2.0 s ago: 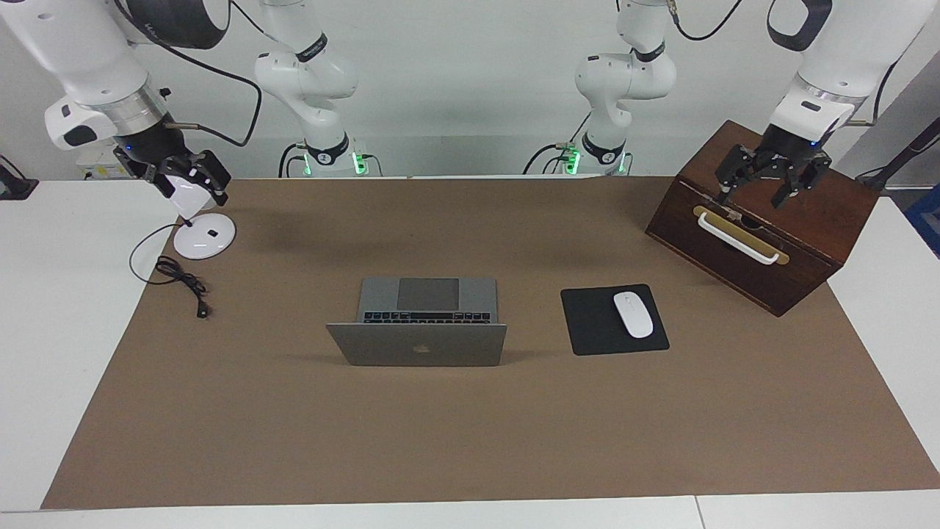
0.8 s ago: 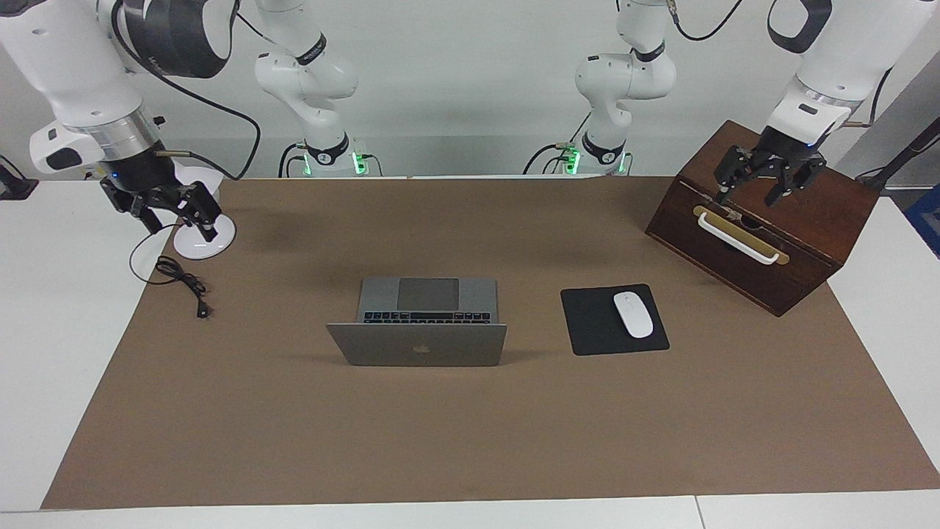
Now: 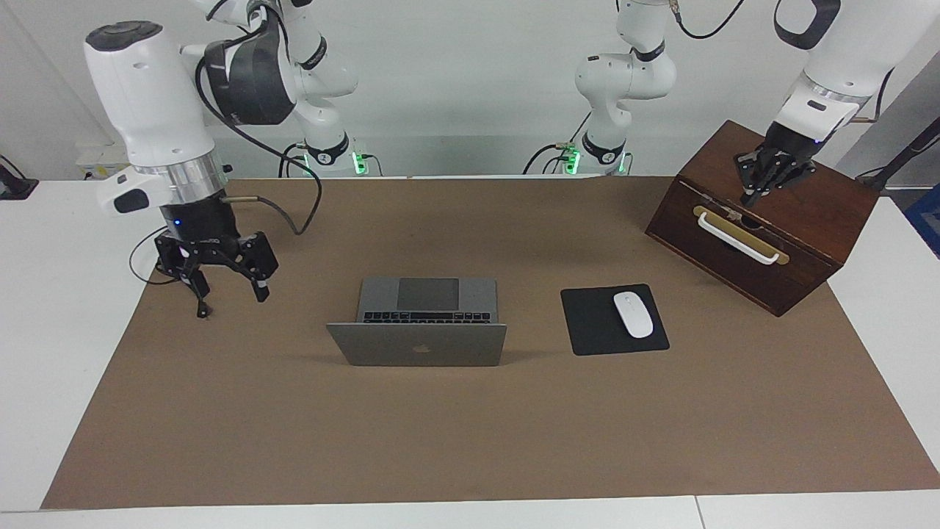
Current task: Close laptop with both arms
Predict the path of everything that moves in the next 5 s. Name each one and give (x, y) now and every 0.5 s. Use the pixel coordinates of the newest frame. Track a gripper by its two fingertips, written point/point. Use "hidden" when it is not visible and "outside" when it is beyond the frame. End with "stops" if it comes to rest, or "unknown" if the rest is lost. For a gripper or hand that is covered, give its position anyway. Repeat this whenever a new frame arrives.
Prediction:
robot's left gripper: (748, 201)/(748, 202) (719, 220)/(720, 220) (657, 232)/(658, 232) (592, 239)/(592, 239) (546, 250)/(546, 250) (515, 270)/(515, 270) (491, 280)/(491, 280) (481, 285)/(481, 285) stops
robot's right gripper: (205, 297)/(261, 301) (215, 357)/(271, 360) (264, 373)/(320, 373) (293, 383)/(333, 382) (346, 402)/(352, 401) (372, 394)/(373, 394) (392, 376)/(393, 376) (396, 357)/(396, 357) (381, 328)/(381, 328) (386, 310)/(386, 310) (396, 298)/(396, 298)

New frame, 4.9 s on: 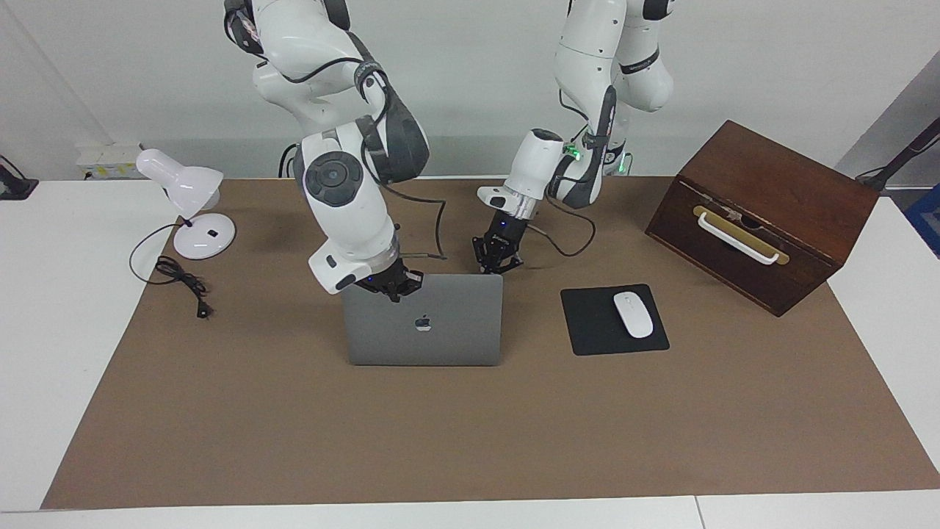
robot's right gripper: (396, 299)/(396, 299) (403, 284)/(403, 285) (408, 272)/(408, 272) (409, 272)/(410, 272) (408, 274)/(409, 274) (410, 280)/(410, 280) (412, 281)/(412, 281) (416, 282)/(416, 282) (415, 282)/(415, 282) (392, 287)/(396, 287) (304, 291)/(333, 290)

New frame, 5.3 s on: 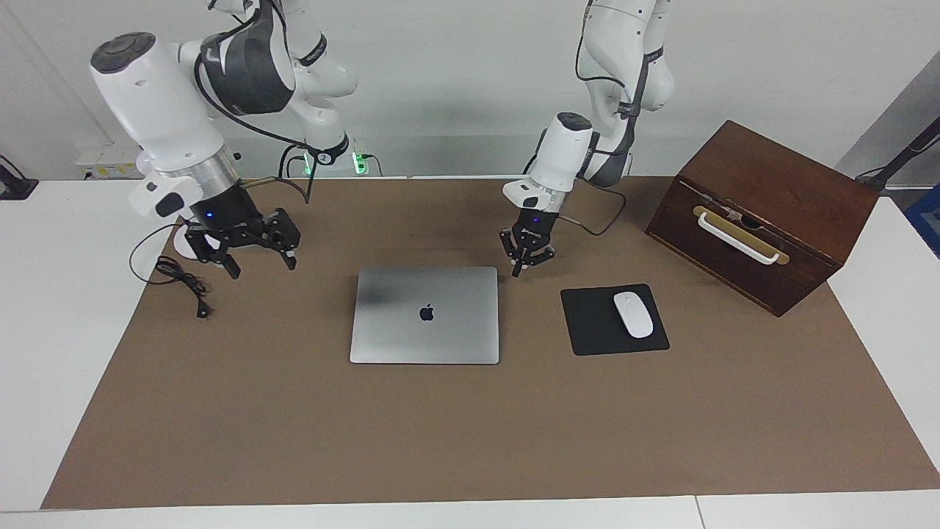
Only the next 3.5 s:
robot's left gripper: (515, 275)/(516, 276) (569, 248)/(572, 249) (642, 231)/(681, 237) (727, 189)/(781, 189) (740, 190)/(794, 189) (739, 190)/(794, 190) (730, 193)/(785, 192) (718, 203)/(771, 205)
robot's right gripper: (241, 277)/(291, 269) (194, 260)/(251, 250) (163, 240)/(221, 231) (144, 220)/(204, 215) (157, 208)/(215, 206) (160, 208)/(218, 206) (164, 205)/(221, 203) (167, 203)/(223, 202)

